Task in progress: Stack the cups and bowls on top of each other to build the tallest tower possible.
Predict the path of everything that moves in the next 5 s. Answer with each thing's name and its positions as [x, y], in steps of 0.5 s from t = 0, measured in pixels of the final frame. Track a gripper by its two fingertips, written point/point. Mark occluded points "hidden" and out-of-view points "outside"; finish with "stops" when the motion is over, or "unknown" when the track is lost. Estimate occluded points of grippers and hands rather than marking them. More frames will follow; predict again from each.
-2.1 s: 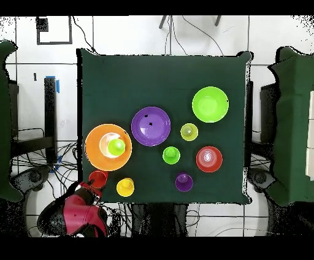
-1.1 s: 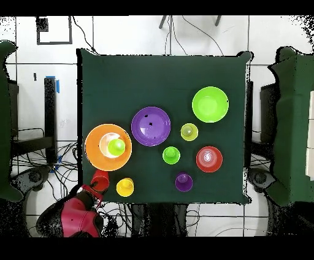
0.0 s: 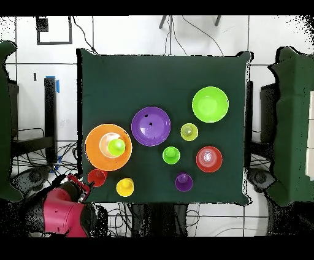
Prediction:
gripper: [85, 175]/[93, 180] [83, 173]/[91, 179] [88, 170]/[96, 176] [92, 161]/[100, 167] [94, 159]/[102, 165] [95, 163]/[103, 169] [91, 167]/[99, 172] [91, 171]/[99, 176] [91, 168]/[99, 173] [88, 166]/[96, 172] [87, 167]/[95, 172]

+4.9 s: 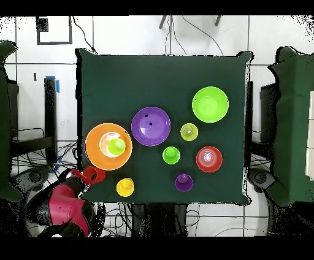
red cup: [94, 175] [96, 178] [98, 180] [98, 180] [98, 180] [98, 180] [98, 180] [98, 181] [98, 183] [102, 185] [104, 185]
gripper: [88, 167]/[95, 172] [87, 167]/[95, 173] [89, 166]/[97, 172] [89, 166]/[97, 172] [92, 169]/[99, 175] [95, 171]/[102, 177] [96, 172]/[103, 178] [95, 174]/[103, 179] [93, 176]/[100, 181] [98, 178]/[98, 178] [99, 178]/[99, 178]

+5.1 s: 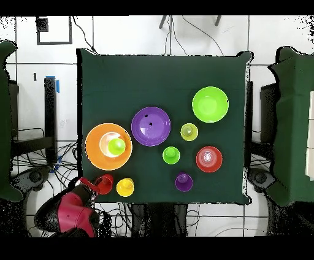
red cup: [104, 184] [100, 187] [92, 195] [86, 198] [85, 184] [88, 172] [87, 168] [88, 165] [95, 160] [98, 155] [99, 152]
gripper: [100, 177]/[100, 177] [96, 176]/[96, 176] [87, 188]/[87, 188] [80, 190]/[80, 190] [82, 172]/[82, 172] [85, 162]/[85, 162] [81, 157]/[81, 157] [83, 154]/[83, 154] [92, 150]/[92, 150] [93, 145]/[93, 145] [94, 143]/[94, 143]

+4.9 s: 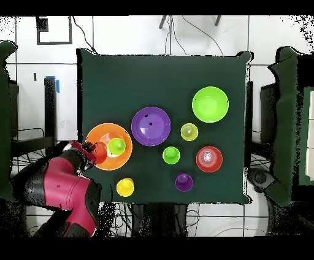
red cup: [98, 153] [102, 150] [104, 150] [106, 151] [107, 152] [106, 154] [104, 154] [102, 154] [101, 154] stops
gripper: [93, 144]/[93, 144] [98, 141]/[98, 141] [100, 141]/[100, 141] [102, 142]/[102, 142] [104, 144]/[104, 144] [102, 145]/[102, 145] [99, 146]/[99, 146] [98, 146]/[98, 146] [97, 146]/[97, 146] stops

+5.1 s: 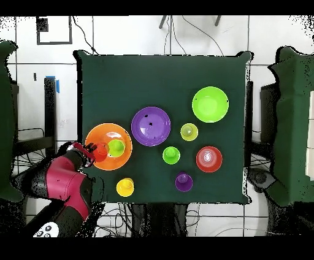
gripper: [95, 144]/[95, 144] [93, 144]/[93, 144] [89, 142]/[89, 142] [90, 142]/[90, 142] [94, 144]/[94, 144] [95, 144]/[95, 144] [95, 144]/[95, 144] [96, 144]/[96, 144] [99, 145]/[99, 145] [99, 145]/[99, 145] [95, 141]/[102, 147]

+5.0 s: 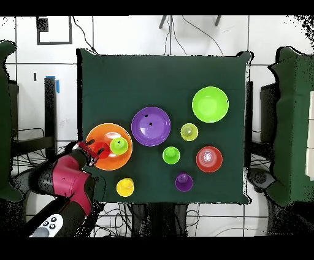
gripper: [95, 141]/[102, 147] [95, 141]/[102, 147] [92, 140]/[100, 146] [76, 139]/[84, 146] [71, 142]/[79, 149] [87, 146]/[95, 154] [102, 150]/[110, 158] [110, 158]/[118, 164] [112, 163]/[120, 168] [115, 166]/[123, 171] [116, 168]/[124, 172]

